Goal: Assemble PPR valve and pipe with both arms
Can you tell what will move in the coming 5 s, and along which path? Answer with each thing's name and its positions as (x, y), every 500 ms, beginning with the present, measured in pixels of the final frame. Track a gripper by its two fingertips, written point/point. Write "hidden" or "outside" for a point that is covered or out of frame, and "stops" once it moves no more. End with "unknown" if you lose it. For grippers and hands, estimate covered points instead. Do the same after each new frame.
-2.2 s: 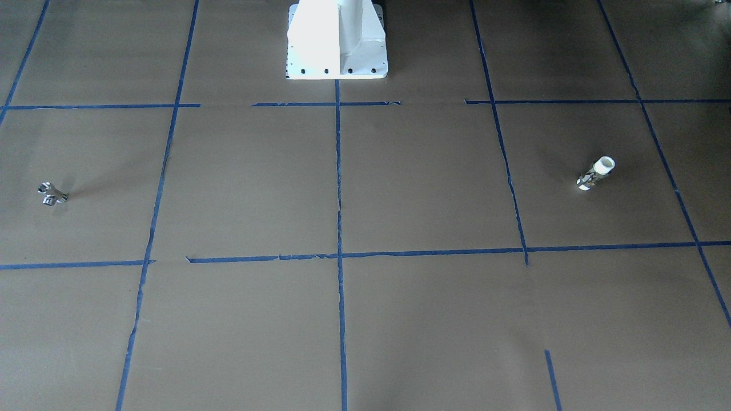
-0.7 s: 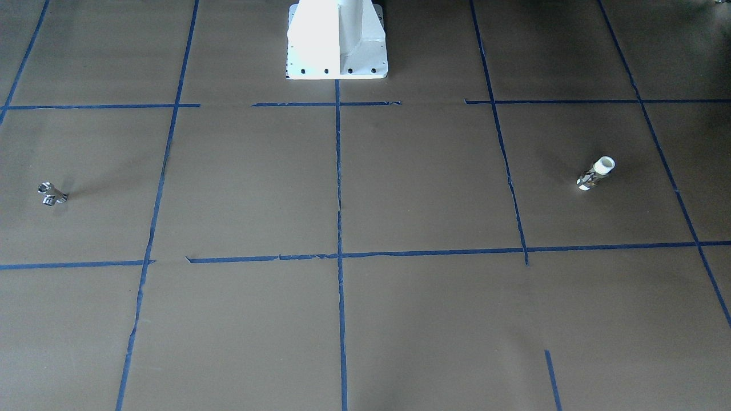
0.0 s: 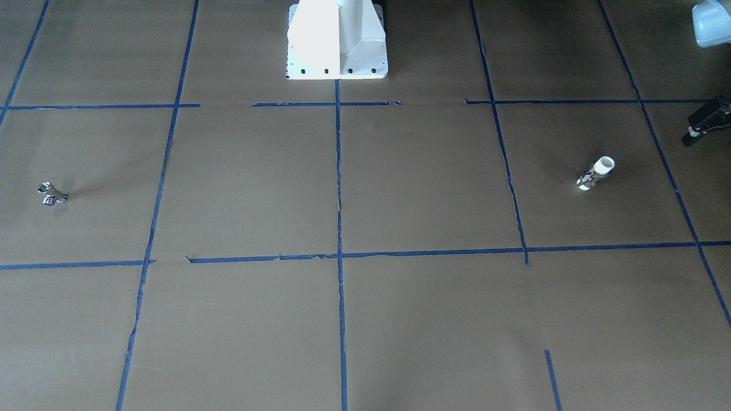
white PPR valve with metal body: (595, 174) (595, 174) (595, 174) (595, 174) (595, 174) (596, 173) (569, 171) (486, 167) (404, 164) (348, 163) (342, 169)
robot's left gripper: (728, 148)/(685, 143) (655, 160)/(616, 158) (632, 164)/(593, 163) (626, 164)/(588, 163) (624, 164)/(586, 162) (613, 166)/(592, 165) (608, 164)/(593, 164) (561, 158)/(546, 159) (430, 141)/(415, 144) (341, 157)/(326, 162) (336, 165)/(321, 170)

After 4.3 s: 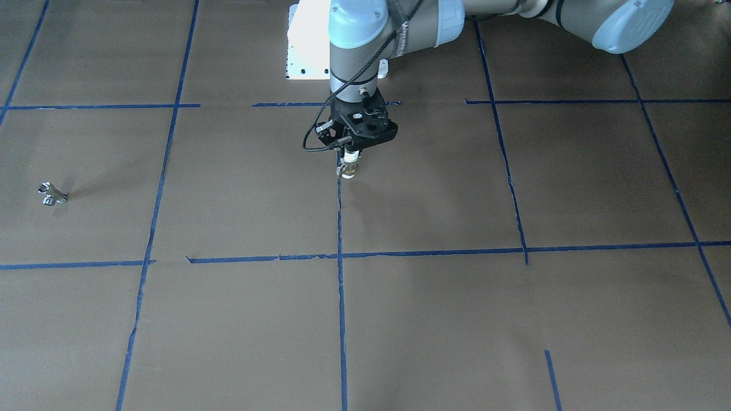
white PPR valve with metal body: (349, 161) (344, 167) (338, 173) stops
robot's left gripper: (360, 151)/(345, 155) (334, 162)/(319, 168) (338, 168)/(324, 173) (343, 169)/(328, 174) (349, 170)/(332, 176) (359, 161)/(321, 175) (399, 147)/(359, 152) (505, 139)/(462, 134) (648, 139)/(602, 130) outside/(722, 124) outside

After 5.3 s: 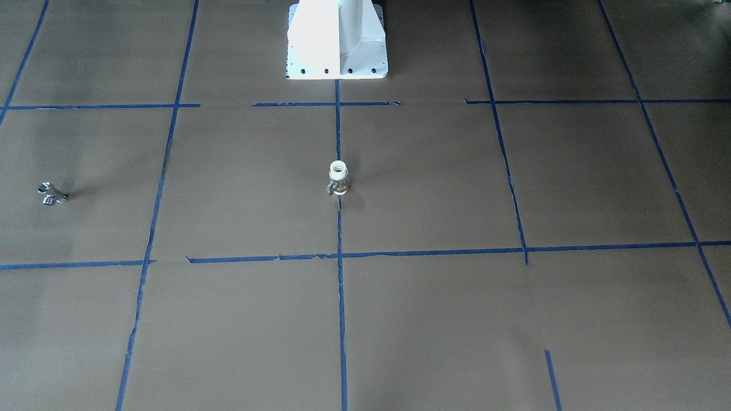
small chrome pipe fitting: (51, 194) (51, 194) (51, 194) (51, 194) (51, 194) (59, 195) (67, 195) (98, 190) (178, 175) (237, 167) (286, 162)
robot's right gripper: outside (41, 188)/outside (65, 190)/(22, 197) (69, 190)/(26, 197) (73, 191)/(30, 198) (62, 198)/(41, 201) (65, 199)/(52, 201) (97, 195)/(83, 197) (207, 174)/(193, 174) (295, 152)/(282, 149) (334, 153)/(322, 150)

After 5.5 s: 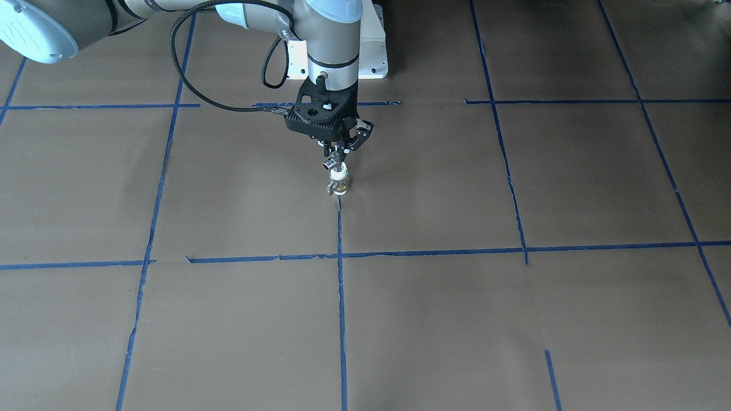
robot's right gripper: (344, 160)/(331, 157) (346, 160)/(334, 156) (345, 160)/(333, 157) (345, 161)/(333, 158) (346, 159)/(334, 156) (345, 160)/(332, 157) (350, 162)/(325, 155) (354, 163)/(311, 155) (293, 195)/(246, 190) (178, 226)/(125, 229) (13, 222)/outside

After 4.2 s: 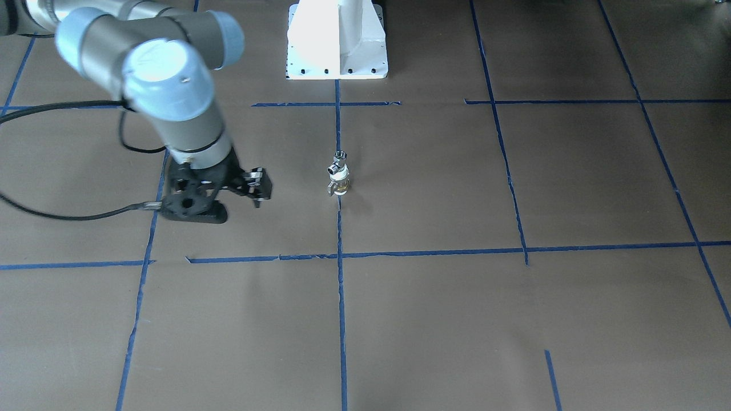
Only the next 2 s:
robot's left gripper: outside outside outside outside/(730, 102) outside/(730, 102)
robot's right gripper: (263, 206)/(214, 203) (125, 231)/(70, 238) outside outside outside

